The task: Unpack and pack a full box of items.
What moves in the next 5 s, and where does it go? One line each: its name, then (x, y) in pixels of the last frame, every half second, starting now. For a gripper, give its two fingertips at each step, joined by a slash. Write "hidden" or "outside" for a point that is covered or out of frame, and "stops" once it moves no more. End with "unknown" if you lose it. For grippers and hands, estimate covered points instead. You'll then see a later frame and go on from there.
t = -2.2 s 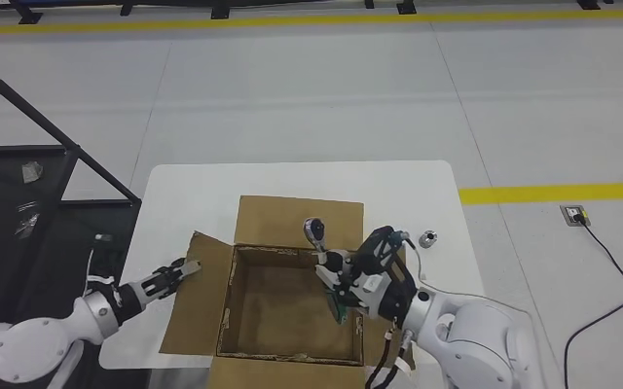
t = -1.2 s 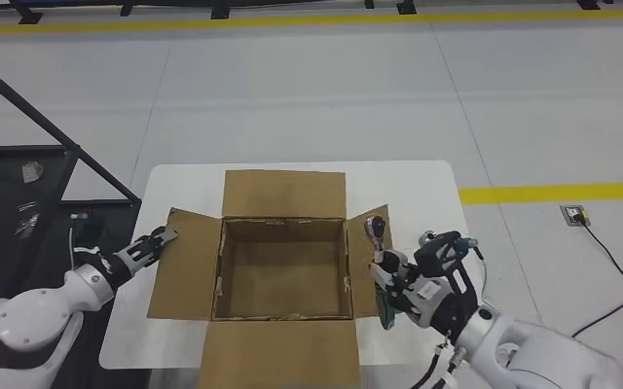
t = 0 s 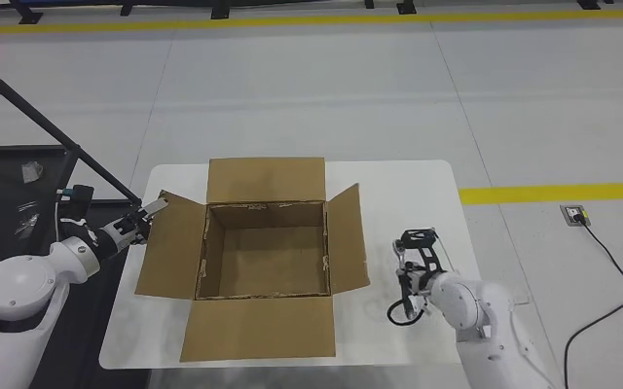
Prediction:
cardboard box: (265, 253) (265, 253) (265, 253) (265, 253) (261, 252) (254, 252) stops
robot's left gripper: (147, 228)/(166, 199) (147, 228)/(166, 199) (147, 228)/(166, 199) (135, 223)/(125, 204) (83, 242)/(44, 229) (103, 242)/(71, 228) (108, 239)/(77, 224) (114, 238)/(85, 222) stops
robot's right gripper: (399, 271)/(400, 271) (402, 271)/(405, 271) (397, 250)/(418, 251) (356, 246)/(383, 234) (324, 247)/(354, 237) (311, 254)/(343, 245) (366, 257)/(414, 254) (388, 268)/(438, 269) (394, 271)/(435, 269) (395, 271)/(418, 270) (400, 272)/(413, 271)

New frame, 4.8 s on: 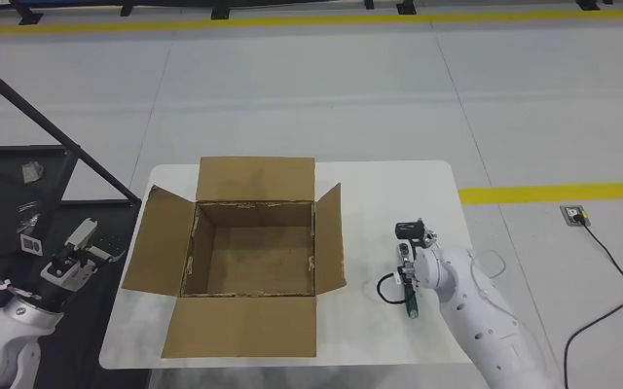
green-handled ratchet wrench: (409, 281) (408, 270) (393, 182) hidden hidden hidden hidden hidden hidden (285, 267) (285, 267)
robot's left gripper: (117, 240)/(90, 221) (116, 240)/(89, 221) (125, 241)/(100, 223) (134, 254)/(112, 235) (145, 242)/(138, 219) (149, 242)/(144, 219) (150, 242)/(146, 219) (147, 241)/(142, 217) (150, 239)/(147, 215) (147, 243)/(142, 219) (148, 242)/(143, 219)
robot's right gripper: (396, 272)/(417, 271) (403, 260)/(404, 260) (380, 171)/(381, 171) (222, 196)/(223, 195) (244, 236)/(245, 235) (274, 255)/(275, 255) (271, 265)/(286, 250) (224, 236)/(258, 206) (292, 235)/(353, 192) (399, 233)/(450, 238) (410, 230)/(454, 240)

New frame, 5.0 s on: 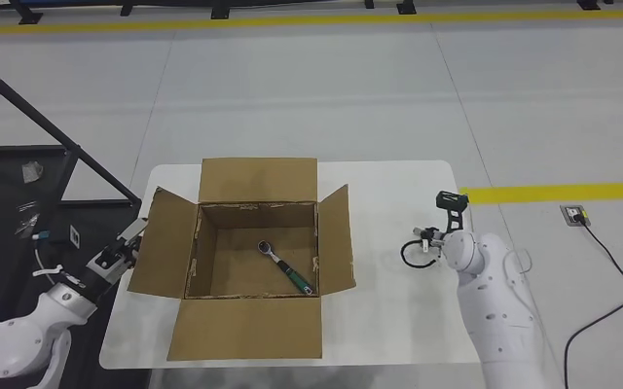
silver metal socket: (427, 239) (409, 206) (390, 172) (246, 242) hidden hidden hidden (264, 268) stops
robot's left gripper: (148, 242)/(143, 219) (143, 244)/(138, 221) (151, 243)/(146, 220) (140, 249)/(130, 226) (142, 252)/(133, 230) (141, 254)/(132, 232) (142, 256)/(134, 234) (147, 261)/(145, 243) (159, 267)/(157, 260) (195, 271)/(208, 264) (206, 272)/(222, 266)
robot's right gripper: (410, 230)/(454, 240) (425, 223)/(434, 225) (379, 168)/(392, 165) (240, 234)/(249, 224) (245, 265)/(253, 258) (255, 269)/(263, 262) (234, 276)/(268, 246) (200, 255)/(240, 222) (206, 243)/(254, 207) (244, 262)/(282, 215) (302, 238)/(334, 211)

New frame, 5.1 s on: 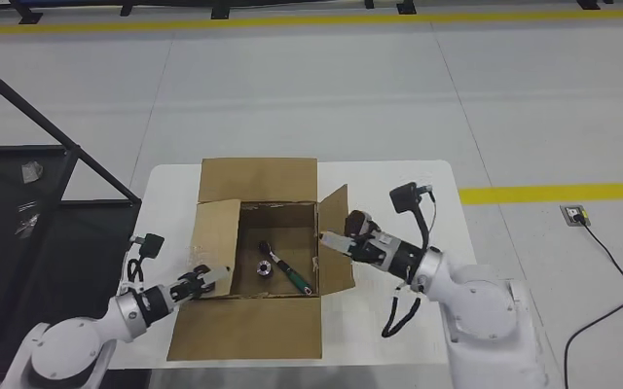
robot's left gripper: (210, 274)/(227, 269) (219, 274)/(244, 267) (218, 271)/(239, 262) (165, 259)/(166, 241) (142, 270)/(119, 243) (148, 273)/(127, 242) (172, 286)/(161, 250) (183, 281)/(165, 244) (177, 279)/(153, 244) (182, 282)/(157, 246) (174, 266)/(162, 250)
robot's right gripper: (320, 239)/(348, 220) (317, 257)/(334, 245) (248, 268)/(271, 252) (238, 268)/(268, 258) (227, 269)/(259, 252) (223, 267)/(255, 254) (219, 260)/(249, 256) (215, 260)/(244, 257) (215, 261)/(244, 259) (214, 262)/(243, 260) (212, 266)/(242, 264)

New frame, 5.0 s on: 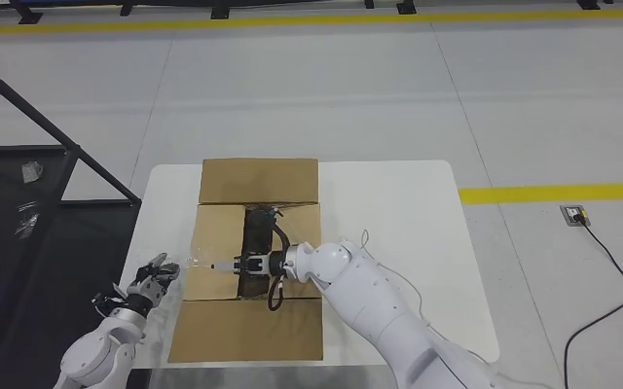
robot's left gripper: (174, 266)/(162, 250) (174, 271)/(155, 247) (166, 280)/(136, 246) (154, 283)/(122, 248) (157, 295)/(128, 257) (177, 288)/(155, 253) (168, 282)/(141, 251) (164, 275)/(143, 251) (161, 266)/(149, 253) (151, 259)/(151, 259) (148, 259)/(148, 259)
robot's right gripper: (212, 266)/(242, 264) (211, 269)/(242, 267) (212, 270)/(242, 267) (209, 261)/(243, 257) stops

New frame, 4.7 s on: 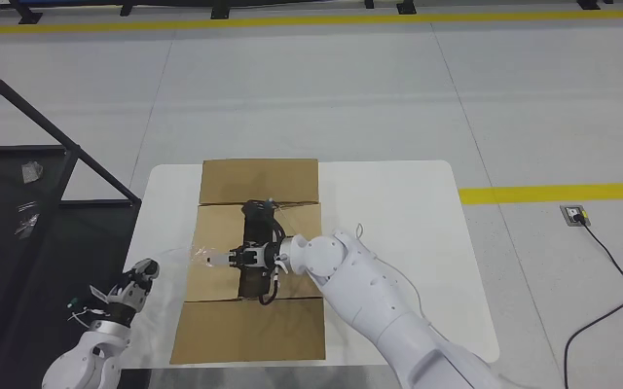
robot's left gripper: (150, 258)/(149, 258) (150, 266)/(148, 264) (170, 288)/(141, 256) (184, 278)/(154, 245) (167, 257)/(160, 251) (156, 253)/(156, 253) (147, 254)/(147, 254) (138, 254)/(138, 254) (142, 253)/(141, 252) (158, 271)/(122, 244) (161, 272)/(125, 244)
robot's right gripper: (207, 260)/(243, 253) (209, 259)/(244, 252) (204, 257)/(240, 248) (205, 260)/(242, 249) (208, 255)/(245, 246) (210, 254)/(247, 247) (210, 257)/(239, 253) (224, 252)/(224, 252) (229, 252)/(229, 252) (229, 253)/(229, 253) (224, 245)/(244, 245)

